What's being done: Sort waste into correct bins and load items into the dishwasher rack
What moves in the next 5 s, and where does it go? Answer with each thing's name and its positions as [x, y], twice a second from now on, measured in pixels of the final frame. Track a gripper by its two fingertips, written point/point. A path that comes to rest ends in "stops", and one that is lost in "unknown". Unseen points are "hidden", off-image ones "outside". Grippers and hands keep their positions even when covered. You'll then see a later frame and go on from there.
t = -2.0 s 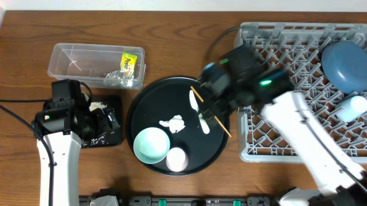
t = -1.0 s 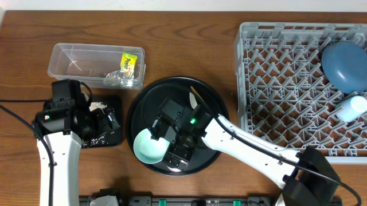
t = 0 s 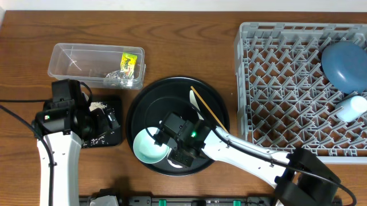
pink cup: [177, 157] [228, 110] [277, 77] [317, 98] [325, 102] [325, 103] [325, 106] [326, 108] [328, 108] [326, 109] [324, 109]
right gripper: [169, 156]/[186, 164] [225, 104]/[232, 120] [277, 66]/[278, 88] [315, 86]/[322, 103] [320, 93]/[329, 109] [320, 94]/[329, 110] [321, 97]/[331, 113] [322, 99]/[332, 114] [323, 99]/[334, 114] [298, 90]/[306, 105] [266, 77]/[272, 93]

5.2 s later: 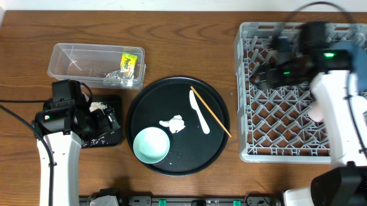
wooden chopstick: [211, 112] [211, 112] [211, 112] [212, 111] [227, 88] [256, 85] [280, 103] [274, 110] hidden hidden [273, 112]
right gripper: [253, 72]/[258, 88] [205, 99]/[216, 109] [206, 107]/[215, 107] [209, 111]/[214, 108] [226, 92]/[230, 89] [255, 88]/[259, 86] [278, 103]/[282, 102] [273, 86]/[280, 87] [225, 100]/[235, 100] [199, 111]/[209, 109] [194, 115]/[204, 111]

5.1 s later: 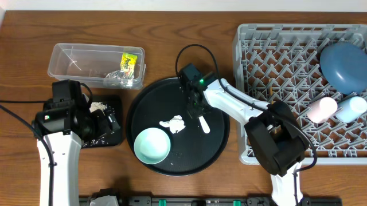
mint green bowl: [152, 146] [152, 145] [152, 145] [152, 145] [152, 145] [154, 146] [156, 147] [157, 148] [157, 148] [157, 147] [159, 150]
round black tray: [178, 126] [179, 126] [179, 126] [179, 126] [179, 126] [182, 128] [182, 128] [182, 128] [182, 128] [182, 128] [185, 131]
crumpled white napkin: [173, 124] [174, 125] [175, 125] [175, 125] [175, 125] [177, 126] [178, 126] [178, 126] [178, 126] [178, 126] [181, 129]
right gripper: [193, 116]/[203, 112] [196, 110]/[203, 107] [203, 104]/[211, 102] [202, 116]/[212, 112] [201, 127]/[212, 123] [204, 131]/[212, 127] [199, 126]/[210, 122] [194, 119]/[206, 114] [193, 117]/[205, 112] [192, 119]/[204, 114] [196, 121]/[205, 117]

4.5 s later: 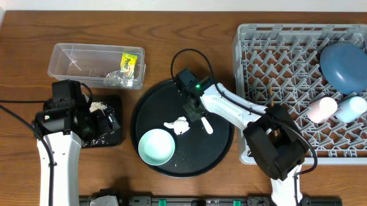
white plastic knife: [201, 113] [203, 116] [200, 119] [202, 117] [212, 106] [222, 94] [258, 93] [276, 100] [290, 107] [283, 110] [283, 110]
mint green bowl: [157, 147] [159, 150] [157, 153] stops
right gripper: [192, 119]/[204, 114] [196, 121]/[205, 117] [195, 122]/[202, 119] [199, 120]/[204, 118] [209, 112]/[214, 111] [220, 104]/[224, 104] [255, 100]/[259, 101] [274, 102]/[278, 103] [287, 102]/[292, 103] [267, 97]/[275, 100] [212, 107]/[219, 115]

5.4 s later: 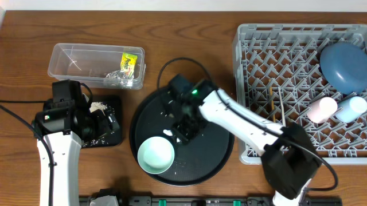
mint green bowl: [156, 155] [157, 157] [162, 139] [205, 85] [280, 46] [310, 45] [313, 46] [313, 46] [312, 45] [315, 43] hidden
right gripper: [178, 136]/[186, 142] [172, 145]/[178, 145] [174, 133]/[179, 130] [215, 86]/[221, 85] [280, 54]/[285, 56] [305, 53]/[312, 56] [317, 48]/[324, 53] [332, 39]/[337, 48] [325, 45]/[331, 51] [325, 47]/[331, 51] [321, 41]/[327, 44]

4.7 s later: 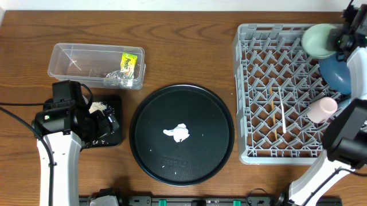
mint green bowl: [320, 41] hidden hidden hidden [319, 48] [316, 48] [310, 49] [298, 51] [284, 57] [281, 60] [279, 58]
left gripper: [118, 127]/[110, 132] [118, 127]/[110, 132] [118, 128]/[110, 133] [118, 128]/[110, 134] [118, 129]/[110, 134] [118, 129]/[110, 134] [118, 129]/[110, 134] [118, 129]/[110, 134] [118, 129]/[110, 134] [123, 124]/[117, 132] [136, 112]/[136, 126]
right gripper: [330, 45]/[336, 49] [315, 38]/[321, 41] [315, 38]/[321, 38] [319, 39]/[324, 37] [323, 40]/[327, 35] [319, 41]/[323, 36] [305, 43]/[310, 37] [290, 45]/[294, 39] [279, 50]/[284, 42] [271, 59]/[276, 54] [256, 65]/[260, 76]

